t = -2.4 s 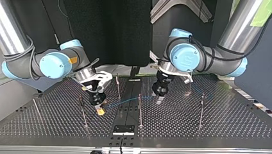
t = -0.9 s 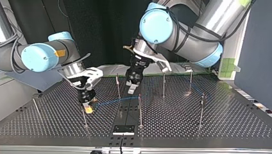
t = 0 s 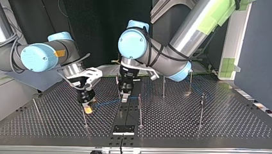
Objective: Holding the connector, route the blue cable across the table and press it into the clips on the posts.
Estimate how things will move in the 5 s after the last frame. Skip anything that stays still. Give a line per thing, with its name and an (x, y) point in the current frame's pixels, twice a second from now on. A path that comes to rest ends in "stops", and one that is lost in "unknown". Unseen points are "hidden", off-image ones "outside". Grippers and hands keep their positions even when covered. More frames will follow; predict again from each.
robot's left gripper: (124, 98) (123, 101) (122, 105) (121, 112) (124, 108) (128, 99) (126, 93) (127, 85) (129, 76) (131, 68) (129, 73)
robot's right gripper: (92, 106) (92, 106) (92, 107) (92, 106) (92, 106) (94, 104) (100, 91) (99, 81) (99, 75) (100, 73) (100, 73)

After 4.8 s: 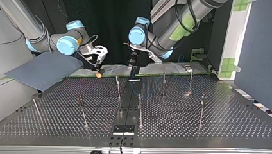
blue cable with connector: (149, 87) (149, 88) (149, 88) (148, 89) (146, 91) (146, 92) stops
robot's left gripper: (130, 69) (128, 76) (129, 81) (130, 84) (129, 92) (128, 89) (129, 84) (127, 77) (119, 70) (106, 67) (108, 69)
robot's right gripper: (101, 73) (99, 74) (97, 75) (93, 78) (89, 81) (89, 81) (90, 81) (91, 80) (90, 80) (87, 81) (82, 82)

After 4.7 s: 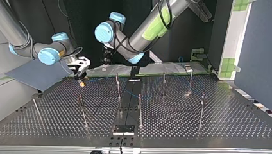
blue cable with connector: (145, 93) (144, 93) (144, 93) (144, 93) (144, 93) (144, 93) (144, 93) (144, 94) (142, 94) (137, 92) (135, 91)
robot's left gripper: (105, 68) (109, 70) (103, 77) (103, 76) (103, 81) (105, 81) (106, 81) (106, 81) (102, 87) (97, 92) (91, 99)
robot's right gripper: (85, 82) (82, 82) (83, 82) (83, 82) (83, 82) (84, 82) (84, 82) (83, 84) (76, 90) (63, 96) (61, 97)

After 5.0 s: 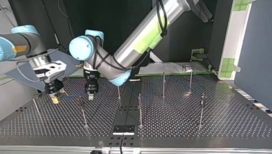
robot's left gripper: (91, 99) (93, 104) (99, 105) (98, 102) (98, 99) (88, 87) (90, 90) (94, 92) (98, 91) (107, 82) (112, 76)

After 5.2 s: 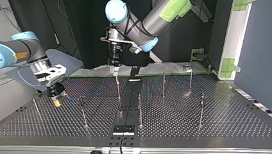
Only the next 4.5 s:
robot's left gripper: (114, 74) (119, 67) (124, 61) (129, 54) (135, 48) (138, 43) stops

